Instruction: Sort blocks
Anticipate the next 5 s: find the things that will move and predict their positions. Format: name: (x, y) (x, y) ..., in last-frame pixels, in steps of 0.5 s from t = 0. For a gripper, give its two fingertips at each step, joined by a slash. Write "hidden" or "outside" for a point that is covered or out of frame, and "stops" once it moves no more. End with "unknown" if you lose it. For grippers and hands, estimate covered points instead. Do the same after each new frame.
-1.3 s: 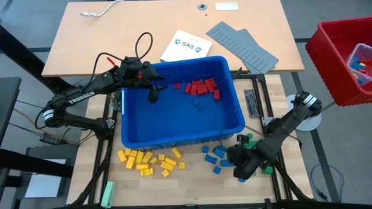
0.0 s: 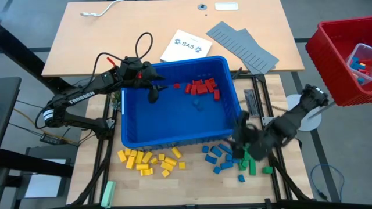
blue block: (196, 103) hidden hidden hidden hidden (200, 103) (219, 134) (233, 150) hidden hidden (234, 150)
robot's left gripper: (165, 78)/(168, 86) (166, 76)/(169, 84) (167, 76)/(169, 84) (168, 77)/(171, 85) (168, 77)/(171, 85) (168, 78)/(171, 85) (168, 78)/(171, 84) (169, 74)/(173, 81) stops
robot's right gripper: (221, 139)/(223, 126) (209, 105)/(213, 93) (192, 101)/(196, 92) (194, 106)/(198, 99) (195, 103)/(197, 100) (198, 101)/(199, 98) (220, 136)/(219, 131) (234, 153)/(235, 149) (232, 154)/(234, 149) (235, 158)/(237, 149) (231, 138)/(233, 129)

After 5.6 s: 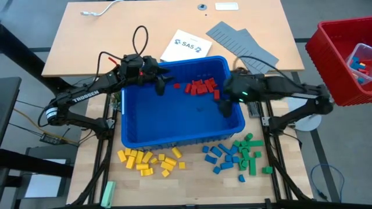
blue block: (200, 108) hidden hidden hidden hidden (204, 101) (216, 127) (222, 155) hidden hidden (225, 163)
robot's left gripper: (170, 70)/(174, 76) (163, 78)/(167, 85) (164, 76)/(166, 84) (166, 76)/(168, 84) (166, 76)/(169, 84) (169, 77)/(172, 84) (172, 82)/(174, 89) (173, 80)/(175, 87) stops
robot's right gripper: (215, 100)/(221, 92) (201, 107)/(206, 98) (200, 108)/(204, 100) (198, 110)/(203, 104) (200, 108)/(202, 105) (201, 102)/(203, 99) (215, 128)/(217, 125) (222, 160)/(224, 156) (226, 164)/(229, 160) (227, 162)/(232, 155) (228, 169)/(232, 162)

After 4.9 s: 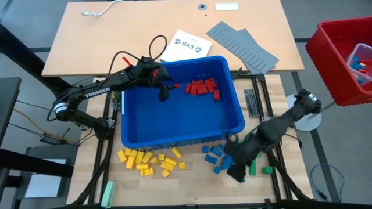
blue plastic bin: (181, 102) (181, 102) (181, 102) (181, 102) (181, 102) (181, 102) (181, 102) (181, 102) (182, 106) (185, 110) (187, 114)
red cube: (204, 88) (204, 88) (204, 88) (204, 88) (204, 88) (204, 88) (204, 88) (204, 89) (207, 93) (211, 102) hidden
red cube: (200, 89) (200, 89) (200, 89) (200, 89) (200, 89) (200, 89) (200, 89) (200, 90) (202, 95) (206, 103) hidden
small red block: (177, 86) (177, 86) (177, 86) (177, 86) (177, 86) (177, 86) (177, 86) (177, 87) (179, 92) (182, 100) hidden
red cylinder block: (188, 88) (188, 88) (188, 88) (188, 88) (188, 88) (188, 88) (188, 88) (188, 89) (189, 93) (191, 101) (194, 107)
red rectangular block: (194, 90) (194, 90) (194, 90) (194, 90) (194, 90) (194, 90) (194, 90) (194, 91) (196, 95) (200, 103) (204, 108)
long red block: (209, 86) (209, 86) (209, 86) (209, 86) (209, 86) (209, 86) (209, 86) (210, 87) (212, 91) (217, 100) hidden
red rectangular block: (217, 95) (217, 95) (217, 95) (217, 95) (217, 95) (217, 95) (217, 95) (217, 95) (220, 99) (225, 105) hidden
robot's left gripper: (173, 79)/(176, 86) (174, 77)/(176, 85) (168, 70)/(170, 78) (167, 78)/(168, 87) (175, 95)/(175, 104) (161, 129)/(161, 138) (154, 137)/(155, 146) (156, 141)/(156, 146) (157, 139)/(157, 143) (155, 130)/(155, 134) (156, 118)/(156, 121)
robot's right gripper: (233, 177)/(237, 169) (214, 111)/(220, 105) (216, 87)/(222, 81) (214, 99)/(215, 91) (215, 120)/(213, 112) (220, 130)/(218, 120) (222, 137)/(220, 127) (220, 138)/(219, 129) (222, 132)/(222, 129) (227, 126)/(226, 122) (228, 114)/(228, 112)

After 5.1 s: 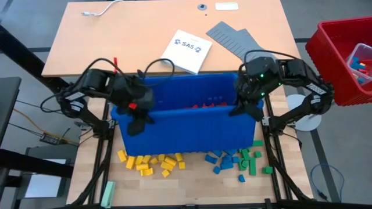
blue plastic bin: (188, 114) (189, 108) (189, 101) (189, 100) (191, 102) stops
red cylinder block: (195, 108) hidden (195, 90) (195, 84) (195, 87) stops
red rectangular block: (204, 109) hidden (204, 93) (203, 88) stops
robot's left gripper: (155, 116)/(155, 119) (157, 108)/(157, 112) (161, 120)/(161, 123) (162, 130)/(163, 134) (167, 134)/(166, 140) (170, 100)/(171, 107) (166, 79)/(168, 85) (169, 68)/(171, 73) (168, 73)/(171, 78) (170, 77)/(172, 81) (170, 77)/(173, 82)
robot's right gripper: (229, 113)/(228, 110) (228, 107)/(228, 104) (227, 121)/(226, 118) (223, 132)/(223, 128) (227, 132)/(226, 124) (218, 113)/(218, 104) (210, 91)/(212, 84) (208, 78)/(212, 71) (200, 82)/(204, 76) (208, 93)/(210, 85) (211, 95)/(210, 88)

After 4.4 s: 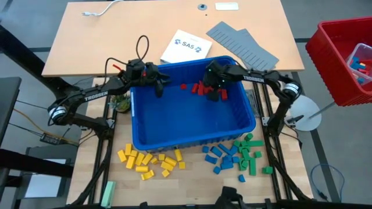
red cube: hidden hidden hidden hidden hidden (208, 167) (204, 168) (199, 169) stops
robot's right gripper: (208, 93)/(210, 85) (210, 95)/(210, 88) (211, 90)/(211, 87) (210, 84)/(211, 80) (210, 114)/(210, 109) (211, 164)/(210, 158) (200, 171)/(199, 166) (197, 172)/(195, 165) (204, 137)/(204, 129) (205, 87)/(209, 80) (204, 93)/(206, 85)

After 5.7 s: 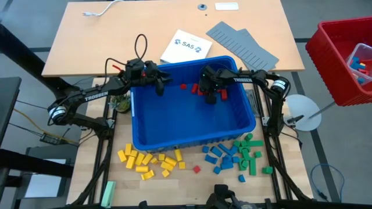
red cube: hidden hidden (207, 114) (206, 147) (204, 155) hidden hidden hidden hidden (205, 171) (205, 171)
robot's right gripper: (206, 95)/(206, 89) (206, 93)/(207, 89) (207, 109)/(207, 104) (207, 154)/(206, 148) (204, 160)/(202, 155) (207, 164)/(206, 159) (209, 175)/(207, 170) (205, 174)/(203, 167) (211, 167)/(209, 157) (206, 94)/(211, 87) (198, 80)/(202, 76)

